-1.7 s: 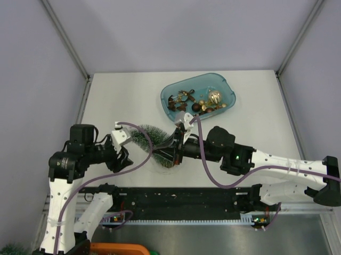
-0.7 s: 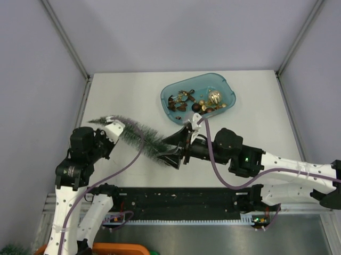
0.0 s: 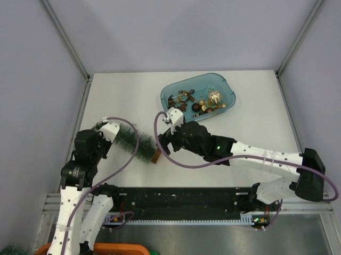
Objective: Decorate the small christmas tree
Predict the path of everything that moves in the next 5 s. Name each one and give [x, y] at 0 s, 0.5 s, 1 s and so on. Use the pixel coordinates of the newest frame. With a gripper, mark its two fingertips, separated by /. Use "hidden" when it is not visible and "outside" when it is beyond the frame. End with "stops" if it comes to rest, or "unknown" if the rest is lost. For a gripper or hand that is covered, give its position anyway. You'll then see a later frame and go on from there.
small green christmas tree: [132, 142] [132, 142] [132, 142] [135, 140] [152, 130] [164, 123] [169, 118] [178, 117] [195, 119] stops
thin wire string lights with clear battery box: [131, 149] [129, 147] [128, 146] [129, 145] [136, 139] [143, 132] [147, 129] [151, 129] [159, 131] stops
robot's left gripper: [103, 142]/[103, 142] [92, 137]/[92, 137] [93, 135]/[93, 135] [93, 135]/[93, 135] [97, 128]/[97, 128] [100, 122]/[100, 122] [100, 118]/[100, 118] [100, 119]/[100, 119] [101, 120]/[101, 120] stops
robot's right gripper: [156, 143]/[170, 130] [144, 144]/[156, 130] [136, 144]/[145, 132] [134, 139]/[135, 138] [159, 130]/[159, 130] [178, 132]/[178, 132] [175, 120]/[175, 120] [195, 126]/[195, 126] [200, 125]/[205, 124] [198, 104]/[211, 104] [179, 98]/[196, 95]

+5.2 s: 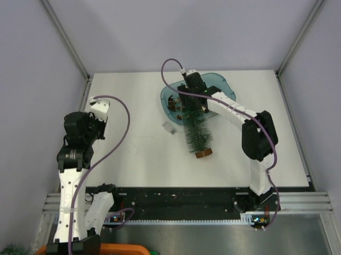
small green christmas tree: [194, 121] [191, 118] [190, 113] [192, 122] [195, 136] [194, 140] [194, 141] [196, 139] [198, 137] [199, 139] [197, 145]
thin wire string lights with clear battery box: [159, 133] [159, 134] [160, 136] [160, 138] [162, 137] [166, 132] [170, 129] [170, 131] [170, 132] [172, 132] [175, 134]
robot's left gripper: [102, 122]/[102, 122] [102, 122]/[102, 122] [102, 122]/[102, 122] [103, 124]/[103, 124] [105, 120]/[105, 120] [129, 89]/[129, 89] [157, 57]/[157, 57] [153, 69]/[153, 69] [110, 82]/[110, 82] [118, 92]/[118, 92] [123, 73]/[123, 73]
robot's right gripper: [183, 104]/[195, 101] [183, 96]/[183, 96] [190, 102]/[190, 102] [196, 113]/[197, 113] [198, 127]/[198, 126] [198, 133]/[198, 133] [193, 137]/[193, 137] [198, 135]/[198, 135] [206, 127]/[206, 127] [207, 132]/[207, 132] [204, 140]/[205, 140]

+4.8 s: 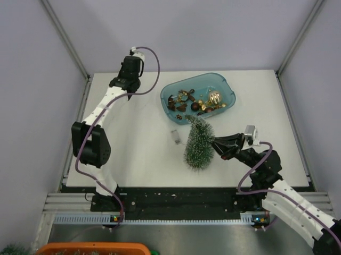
small green christmas tree: [199, 143] [193, 148] [188, 152] [183, 148] [189, 140] [194, 137] [196, 135] [196, 134] [198, 136] [191, 144] [187, 154]
thin wire string lights with clear battery box: [174, 134] [175, 134] [176, 134] [177, 138] [177, 138] [177, 138] [176, 137] [174, 135] [173, 134] [173, 137] [173, 143]
robot's left gripper: [120, 79]/[120, 79] [134, 73]/[134, 73] [167, 52]/[167, 52] [204, 51]/[204, 51] [217, 58]/[217, 58] [206, 75]/[206, 75] [188, 108]/[188, 108] [140, 103]/[140, 103] [114, 103]/[114, 103] [129, 111]/[129, 111] [136, 108]/[136, 108]
robot's right gripper: [206, 137]/[206, 137] [201, 146]/[201, 146] [192, 153]/[192, 152] [181, 143]/[181, 142] [191, 125]/[191, 125] [199, 120]/[200, 120] [207, 119]/[207, 118] [199, 126]/[199, 126] [203, 128]/[203, 128] [196, 136]/[196, 136] [190, 147]/[190, 147]

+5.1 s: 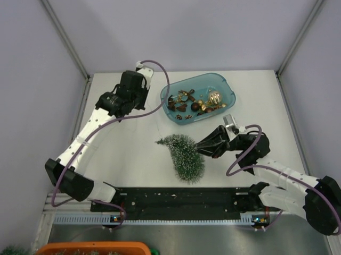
small green christmas tree: [185, 157] [175, 157] [173, 150] [177, 145] [186, 131] [187, 129] [184, 135] stops
thin wire string lights with clear battery box: [173, 145] [168, 142] [170, 142] [175, 139] [182, 129] [182, 127] [179, 131] [176, 133] [173, 135] [174, 135] [176, 133]
robot's left gripper: [141, 101]/[141, 101] [165, 78]/[165, 78] [169, 82]/[169, 82] [172, 90]/[172, 90] [165, 113]/[165, 113] [162, 116]/[162, 116] [151, 113]/[158, 118] [129, 105]/[150, 113] [115, 106]/[137, 116] [144, 122]/[156, 141] [157, 131]/[157, 131]
robot's right gripper: [189, 149]/[188, 148] [172, 147]/[172, 147] [169, 131]/[169, 131] [173, 122]/[174, 122] [189, 116]/[189, 116] [192, 116]/[192, 116] [191, 123]/[191, 123] [189, 126]/[189, 126] stops

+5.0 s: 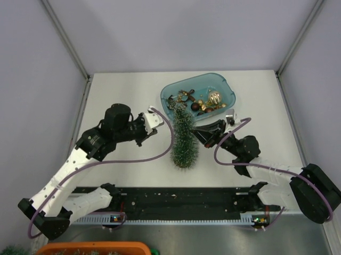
small green christmas tree: [184, 137] [185, 137] [184, 140] [181, 145] [183, 138] [183, 139] [184, 139] [189, 136] stops
robot's left gripper: [157, 132]/[157, 132] [150, 137]/[150, 137] [153, 130]/[153, 130] [151, 124]/[151, 124] [134, 120]/[153, 128] [117, 118]/[138, 123] [97, 122]/[120, 125] [94, 127]/[117, 131] [115, 105]/[137, 114] [154, 125]/[162, 137] [173, 131]/[175, 142]
robot's right gripper: [189, 127]/[189, 127] [190, 127]/[190, 127] [187, 133]/[187, 133] [186, 134]/[186, 134] [186, 132]/[186, 132] [184, 133]/[184, 133] [189, 128]/[189, 128] [193, 127]/[193, 126] stops

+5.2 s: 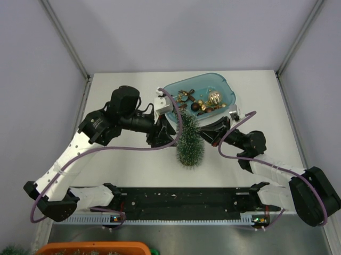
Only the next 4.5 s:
robot's left gripper: [175, 134]/[177, 144] [177, 146]/[177, 147] [177, 151]/[177, 152] [167, 139]/[168, 146] [163, 126]/[166, 132] [169, 139]/[170, 146] [174, 146]/[174, 151] [175, 145]/[176, 147] [174, 140]/[175, 148] [168, 140]/[169, 151]

